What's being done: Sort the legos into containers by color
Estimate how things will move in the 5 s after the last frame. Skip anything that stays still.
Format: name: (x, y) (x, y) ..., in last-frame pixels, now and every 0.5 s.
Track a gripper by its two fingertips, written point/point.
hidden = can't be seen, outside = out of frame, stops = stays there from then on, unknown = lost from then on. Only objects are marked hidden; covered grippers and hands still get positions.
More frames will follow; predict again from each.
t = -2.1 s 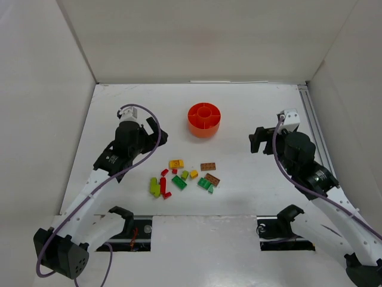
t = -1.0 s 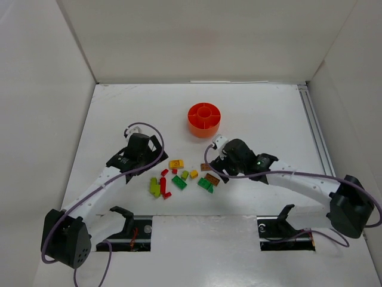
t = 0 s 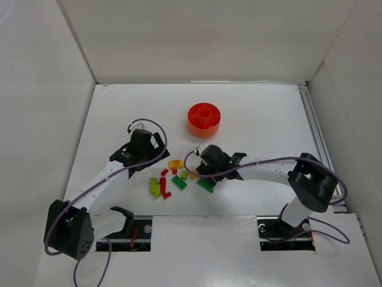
brown lego plate: hidden hidden hidden hidden (204, 123) hidden (209, 111) (209, 114) hidden hidden (211, 124)
robot's left gripper: (149, 162)/(168, 153) (149, 162)/(168, 153) (149, 161)/(168, 153) (151, 159)/(170, 151) (153, 151)/(172, 144) (153, 150)/(172, 143) (153, 150)/(172, 143) (153, 149)/(172, 143) (153, 150)/(172, 143) (153, 148)/(172, 141) (155, 152)/(174, 145)
robot's right gripper: (210, 179)/(221, 168) (203, 184)/(212, 173) (203, 174)/(207, 170) (204, 141)/(209, 137) (202, 124)/(206, 120) (202, 116)/(208, 113) (205, 115)/(210, 111) (206, 118)/(211, 114) (204, 121)/(213, 115) (209, 124)/(219, 115) (211, 169)/(218, 157)

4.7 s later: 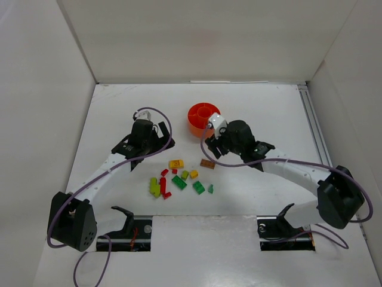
brown lego plate: (208, 164) hidden hidden hidden (208, 125) (208, 112) (207, 113) (210, 116) hidden hidden (214, 124)
robot's left gripper: (155, 149)/(174, 142) (155, 156)/(173, 148) (154, 155)/(172, 148) (153, 156)/(172, 148) (153, 154)/(171, 147) (153, 154)/(171, 146) (152, 154)/(171, 146) (152, 154)/(171, 146) (152, 154)/(171, 146) (156, 160)/(174, 153) (163, 162)/(179, 151)
robot's right gripper: (208, 146)/(217, 136) (210, 172)/(216, 161) (206, 169)/(211, 158) (206, 162)/(208, 157) (213, 121)/(217, 117) (206, 117)/(210, 113) (205, 117)/(209, 114) (206, 116)/(211, 113) (206, 117)/(213, 112) (216, 113)/(226, 107) (222, 142)/(232, 135)

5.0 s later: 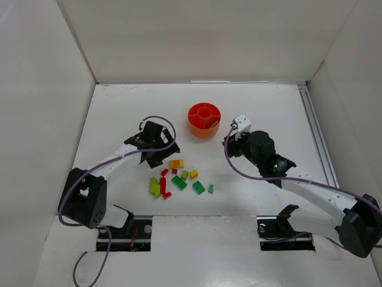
long yellow lego brick: (176, 164) (176, 164) (177, 163) (178, 162) (179, 161) (181, 160) (183, 155) (189, 125) hidden hidden hidden
robot's left gripper: (163, 162)/(179, 151) (170, 167)/(181, 154) (170, 165)/(179, 153) (175, 168)/(184, 156) (173, 163)/(181, 151) (178, 162)/(185, 154) (179, 161)/(183, 157) (182, 129)/(188, 126) (206, 87)/(213, 87) (214, 92)/(221, 93) (214, 96)/(220, 97)
robot's right gripper: (222, 142)/(232, 135) (226, 142)/(237, 136) (229, 143)/(240, 136) (230, 143)/(241, 137) (233, 144)/(244, 138) (235, 144)/(246, 138) (237, 143)/(248, 138) (241, 142)/(253, 137) (245, 142)/(257, 138) (251, 144)/(264, 141) (251, 144)/(264, 141)

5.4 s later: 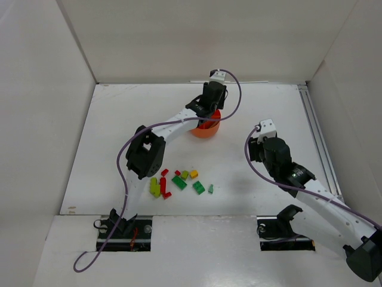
robot's left gripper: (212, 97)/(219, 99) (214, 102)/(220, 104) (212, 103)/(224, 107) (204, 95)/(225, 100) (159, 138)/(181, 132) (149, 152)/(168, 143) (148, 156)/(165, 146) (147, 156)/(165, 147) (151, 155)/(171, 147) (152, 142)/(172, 134) (150, 139)/(170, 133)
robot's right gripper: (250, 145)/(263, 141) (251, 145)/(263, 141) (251, 145)/(263, 141) (236, 149)/(246, 142) (200, 171)/(207, 161) (194, 179)/(203, 171) (190, 179)/(199, 172) (191, 174)/(196, 171) (205, 127)/(212, 124) (214, 114)/(219, 109) (213, 113)/(215, 107)

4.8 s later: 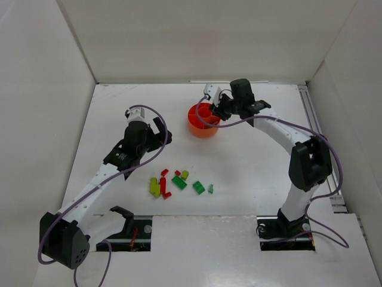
brown lego plate: (211, 124) (211, 124) (212, 122) (213, 118) stops
brown lego plate: (214, 124) (214, 124) (214, 122) (215, 118) stops
robot's left gripper: (151, 140)/(170, 133) (149, 138)/(169, 133) (150, 139)/(170, 134) (150, 139)/(170, 134) (151, 138)/(171, 133) (151, 138)/(171, 133) (151, 138)/(171, 132) (151, 138)/(171, 132) (154, 148)/(173, 141) (175, 169)/(192, 168) (186, 173)/(195, 174)
robot's right gripper: (213, 113)/(215, 107) (212, 112)/(213, 105) (212, 115)/(213, 109) (211, 113)/(212, 107) (205, 100)/(208, 94) (197, 107)/(201, 102) (196, 107)/(202, 102) (195, 108)/(202, 102) (205, 107)/(214, 100) (226, 139)/(236, 134) (236, 142)/(247, 138)

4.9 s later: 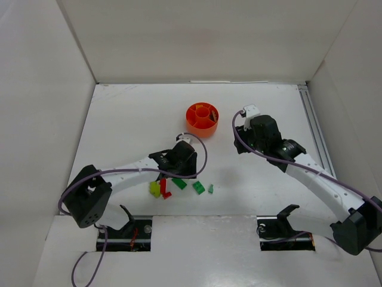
robot's left gripper: (184, 174)/(195, 174) (186, 174)/(195, 175) (188, 173)/(194, 174) (190, 167)/(194, 167) (179, 116)/(184, 115) (187, 115)/(191, 115) (190, 114)/(195, 114) (189, 114)/(196, 114) (169, 121)/(191, 118) (138, 155)/(157, 141) (126, 164)/(142, 146)
robot's right gripper: (235, 142)/(246, 138) (239, 143)/(250, 139) (240, 142)/(252, 138) (242, 141)/(254, 137) (248, 138)/(260, 135) (253, 136)/(264, 134) (254, 136)/(265, 134) (253, 136)/(265, 134) (239, 141)/(250, 135) (187, 178)/(192, 166) (157, 188)/(164, 181)

